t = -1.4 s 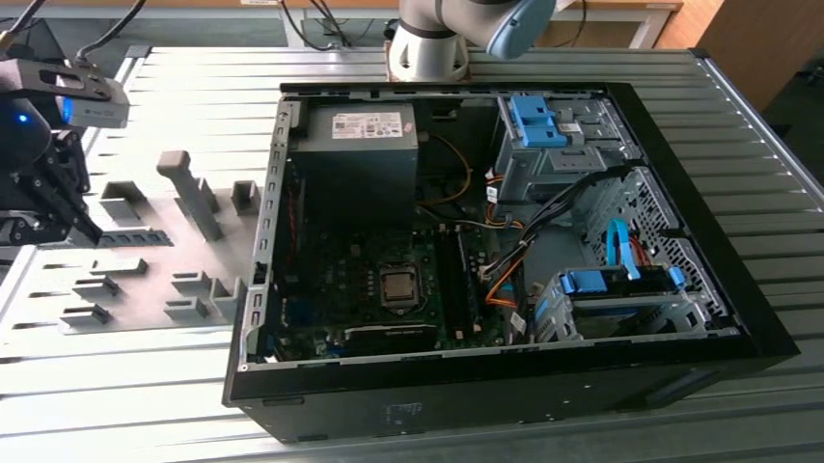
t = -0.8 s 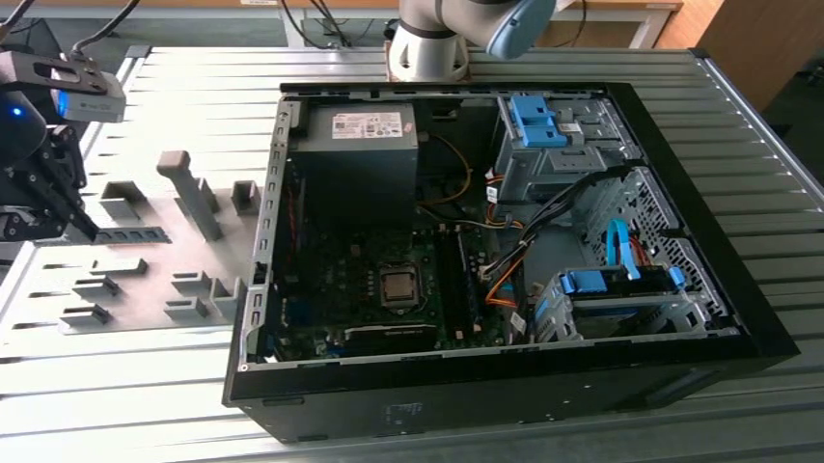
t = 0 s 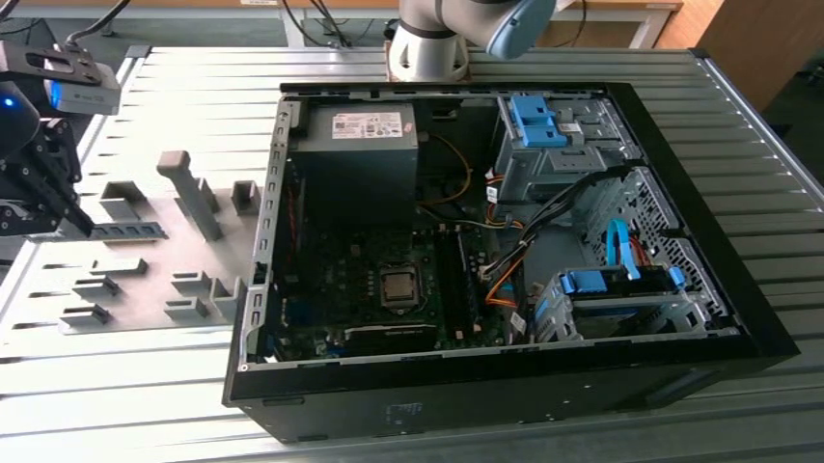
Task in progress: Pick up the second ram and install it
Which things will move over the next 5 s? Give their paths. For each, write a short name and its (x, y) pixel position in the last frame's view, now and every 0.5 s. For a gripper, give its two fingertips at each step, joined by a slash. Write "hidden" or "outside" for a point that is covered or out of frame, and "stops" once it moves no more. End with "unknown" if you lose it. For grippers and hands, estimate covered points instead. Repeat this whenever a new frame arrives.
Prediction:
RAM stick: (97, 233) (95, 231) (94, 230) (92, 229) (92, 228) (89, 226) (85, 223) (82, 220) stops
gripper: (80, 247)/(78, 251) (77, 245)/(76, 249) (77, 245)/(76, 249) (77, 245)/(76, 249) (76, 245)/(75, 248) (74, 243)/(73, 246) (70, 239)/(69, 243) (66, 235)/(65, 239) stops

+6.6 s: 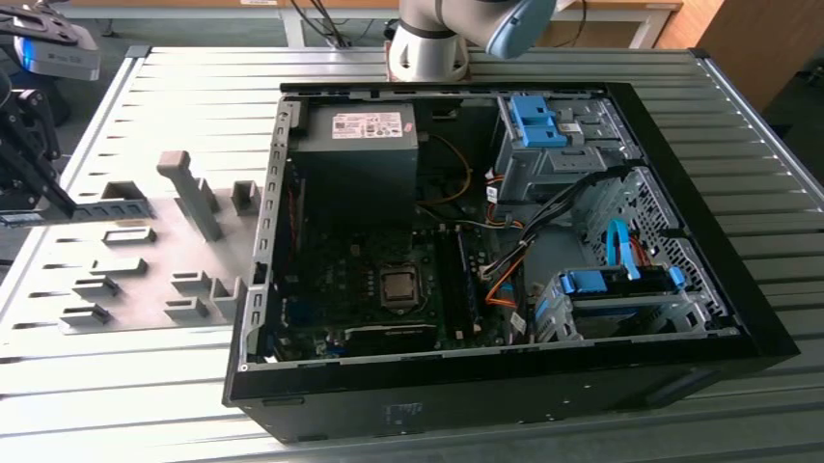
RAM stick: (75, 212) (74, 211) (73, 210) (71, 209) (69, 208) (67, 205) (66, 203) (64, 201) (62, 200) (60, 197) (58, 194)
gripper: (60, 230)/(58, 234) (59, 228)/(57, 232) (58, 228)/(56, 232) (56, 226)/(55, 230) (54, 225)/(53, 229) (52, 222)/(50, 226) (50, 220)/(48, 224) (48, 218)/(46, 222) (45, 217)/(44, 220) (44, 215)/(42, 219) (41, 212)/(39, 216)

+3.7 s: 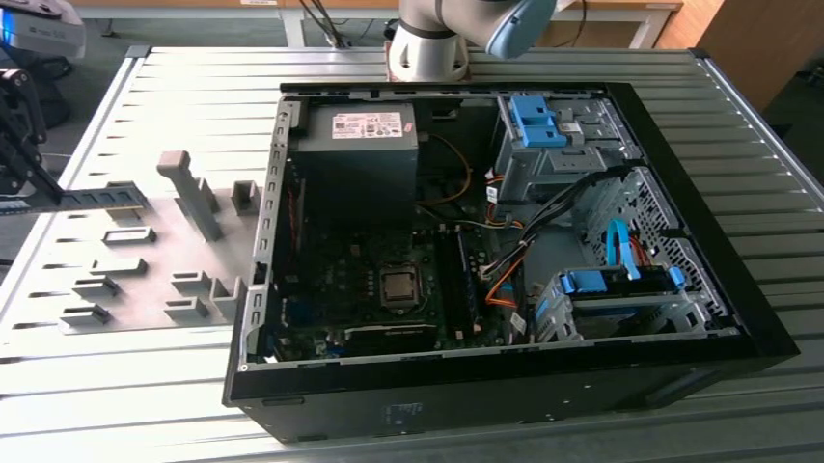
RAM stick: (63, 201) (61, 199) (59, 196) (57, 193) (50, 188) (45, 182) (41, 178) (37, 174) (33, 170) (28, 163) (23, 158)
gripper: (47, 218)/(45, 222) (45, 216)/(43, 220) (43, 214)/(41, 218) (39, 211)/(38, 215) (34, 206)/(32, 210) (30, 202)/(28, 206) (25, 198)/(23, 202) (22, 194)/(20, 198) (18, 191)/(16, 195) (12, 185)/(10, 189) (5, 179)/(3, 183)

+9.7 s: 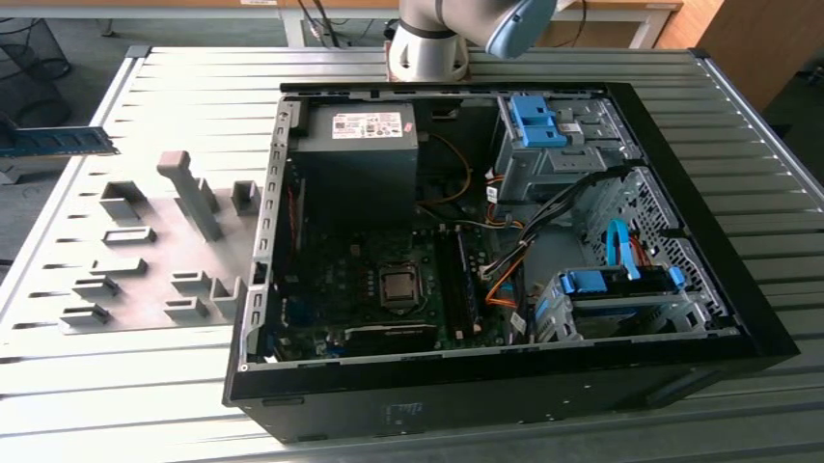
RAM stick: (19, 141) (21, 141) (23, 141) (25, 141) (27, 141) (29, 141) (31, 141) (33, 141) (37, 141) (40, 141) (46, 141)
gripper: (0, 164)/outside (3, 164)/(0, 168) (4, 163)/(2, 168) (7, 163)/(5, 167) (9, 163)/(6, 167) (12, 163)/(9, 167) (13, 163)/(11, 167) (15, 163)/(13, 167) (18, 163)/(16, 167) (22, 163)/(20, 167) (27, 162)/(25, 167)

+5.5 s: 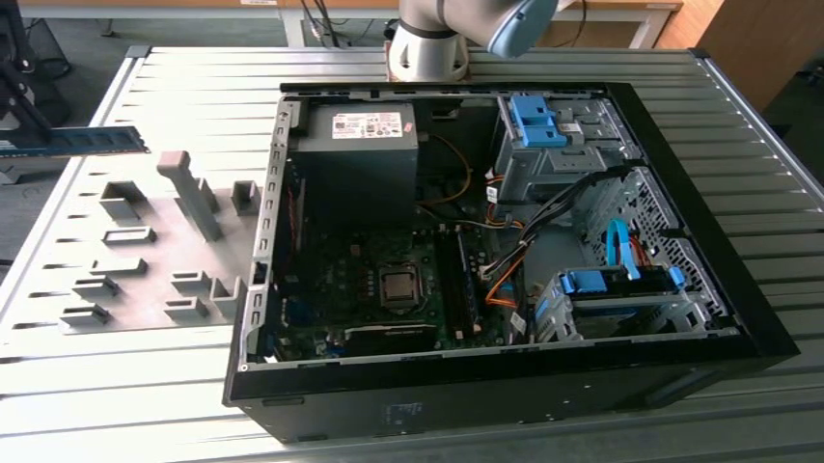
RAM stick: (50, 141) (55, 141) (60, 141) (66, 141) (70, 141) (76, 141) (84, 141) (90, 141) (97, 141) (103, 141) (109, 141)
gripper: (33, 162)/(31, 166) (39, 162)/(37, 166) (44, 162)/(42, 166) (49, 161)/(48, 166) (54, 161)/(53, 165) (61, 161)/(59, 165) (68, 161)/(67, 165) (75, 160)/(73, 164) (81, 160)/(80, 164) (89, 160)/(87, 164) (96, 160)/(94, 163)

